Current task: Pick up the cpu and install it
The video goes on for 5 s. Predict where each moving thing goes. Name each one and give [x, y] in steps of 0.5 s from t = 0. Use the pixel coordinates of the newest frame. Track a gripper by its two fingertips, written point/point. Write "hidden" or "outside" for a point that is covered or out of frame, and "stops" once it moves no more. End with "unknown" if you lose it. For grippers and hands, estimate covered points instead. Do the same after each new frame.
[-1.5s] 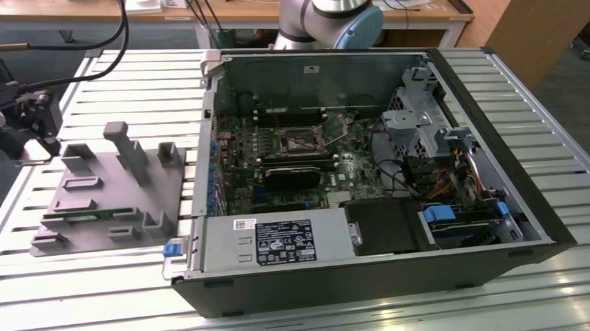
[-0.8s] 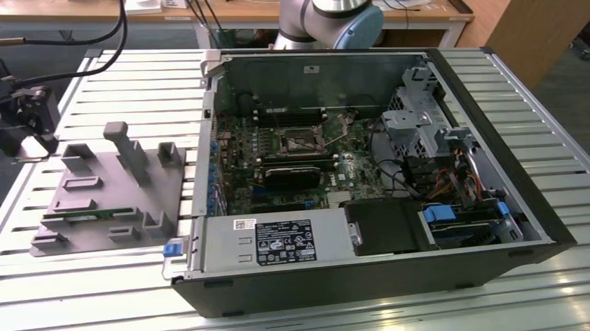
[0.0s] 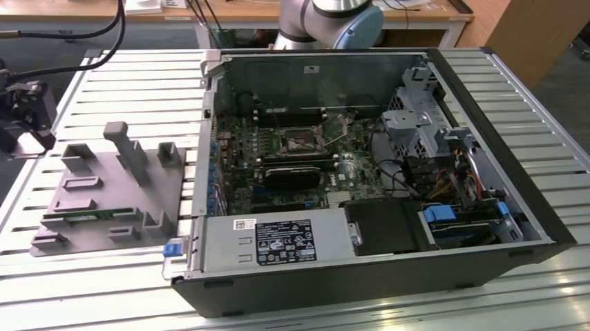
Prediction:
silver square CPU: [29, 145] [26, 143] [24, 140] [21, 138] [18, 135] [15, 132] [13, 129] [10, 126] [7, 123] [5, 120] [3, 117]
gripper: [52, 154]/[18, 157] [50, 152]/[16, 154] [48, 149]/[13, 152] [45, 147]/[11, 149] [43, 144]/[8, 147] [41, 142]/[5, 144] [38, 139]/[3, 141] [36, 136]/outside [33, 133]/outside [31, 130]/outside [28, 127]/outside

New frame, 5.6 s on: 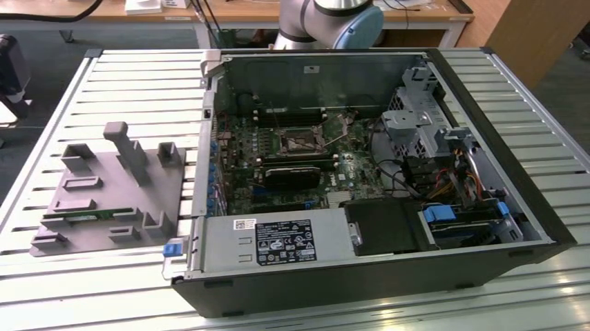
gripper: [26, 125]/outside [24, 123]/outside [22, 121]/outside [20, 118]/outside [17, 115]/outside [15, 112]/outside [12, 108]/outside [8, 105]/outside [5, 101]/outside [2, 98]/outside outside

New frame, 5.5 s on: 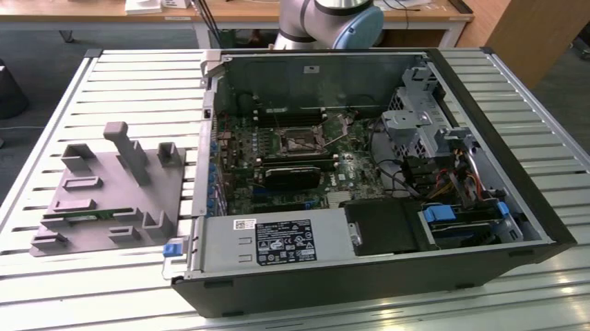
silver square CPU: hidden hidden hidden [2, 68] [10, 73] [26, 75] [47, 74] [68, 73] [90, 72] [111, 71] [131, 71]
gripper: outside outside outside [13, 88]/outside [34, 87]/outside [55, 87]/[13, 89] [76, 86]/[35, 88] [96, 86]/[56, 87] [116, 85]/[77, 87] [137, 84]/[98, 86] [156, 84]/[118, 85]

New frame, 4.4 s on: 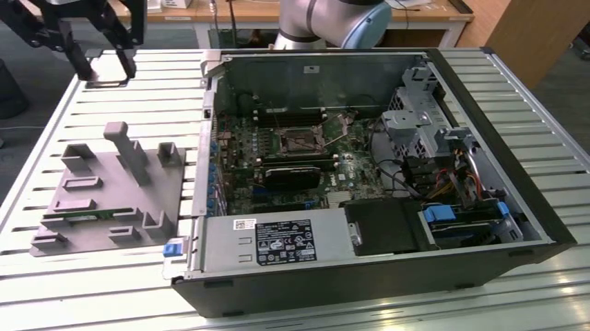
silver square CPU: [107, 71] [127, 71] [146, 72] [165, 72] [182, 72] [197, 71] [212, 70] [227, 70] [242, 69] [256, 69] [270, 69]
gripper: [133, 84]/[94, 86] [152, 84]/[114, 85] [171, 83]/[134, 85] [188, 82]/[151, 84] [205, 82]/[168, 84] [219, 81]/[184, 83] [234, 81]/[199, 83] [248, 80]/[213, 82] [262, 80]/[227, 82] [275, 79]/[240, 81] [288, 79]/[254, 81]

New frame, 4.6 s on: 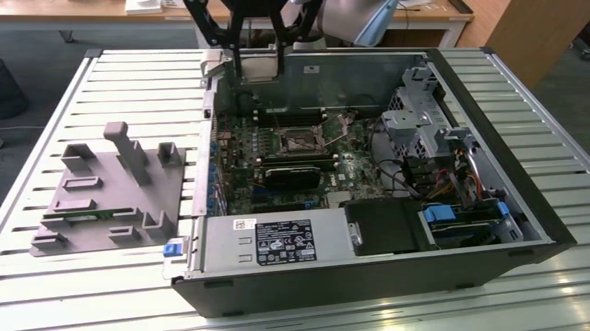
silver square CPU: [259, 69] [272, 68] [282, 67] [286, 64] [288, 60] [289, 56] [294, 54] [299, 52] [304, 50] [310, 49] [314, 49]
gripper: [277, 79]/[243, 81] [290, 79]/[256, 81] [301, 77]/[267, 79] [303, 74]/[270, 76] [302, 70]/[271, 72] [303, 65]/[272, 67] [308, 62]/[278, 64] [309, 60]/[280, 62] [312, 58]/[282, 60] [322, 57]/[293, 59] [330, 57]/[301, 59]

